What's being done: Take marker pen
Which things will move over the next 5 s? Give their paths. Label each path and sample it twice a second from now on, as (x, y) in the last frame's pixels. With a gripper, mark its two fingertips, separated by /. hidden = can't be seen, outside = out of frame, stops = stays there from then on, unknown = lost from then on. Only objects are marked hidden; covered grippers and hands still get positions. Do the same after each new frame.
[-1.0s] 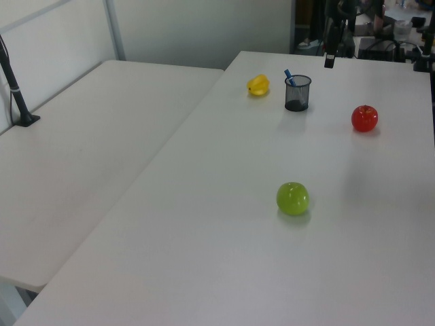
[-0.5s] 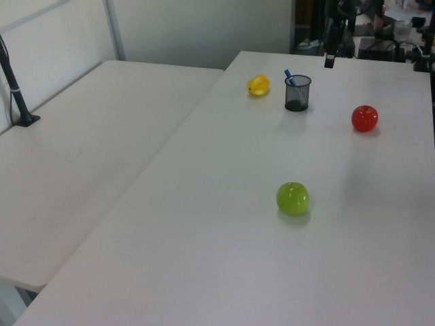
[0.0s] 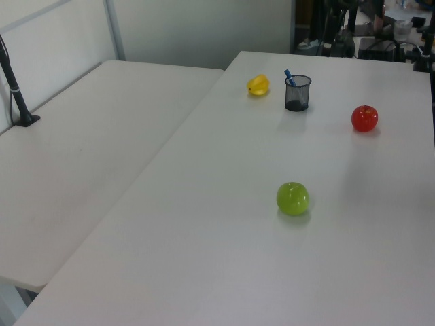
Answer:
blue and white marker pen: (296, 88) (296, 88) (296, 88) (296, 88) (296, 88) (296, 87) (296, 76) (298, 46) (307, 45) (318, 84) (314, 125)
gripper: (330, 44)/(324, 55) (318, 25)/(307, 35) (306, 38)/(294, 50) (298, 54)/(285, 65) (292, 67)/(283, 76) (287, 71)/(284, 74) (285, 63)/(283, 65) (287, 16)/(284, 18) (292, 22)/(290, 24) (298, 70)/(297, 72) (293, 116)/(292, 119)

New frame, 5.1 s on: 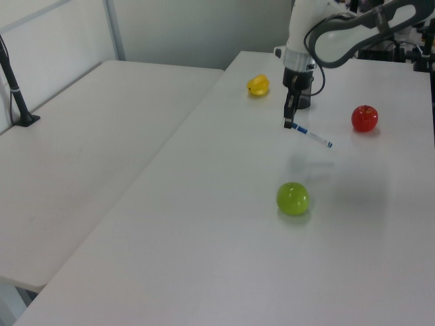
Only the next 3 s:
blue and white marker pen: (312, 135) (308, 161) (303, 169) (300, 173) stops
gripper: (289, 124)/(288, 127) (283, 153)/(282, 155) (279, 159)/(277, 165) (277, 142)/(271, 156) (298, 95)/(291, 107) (332, 65)/(323, 75) (335, 52)/(328, 63)

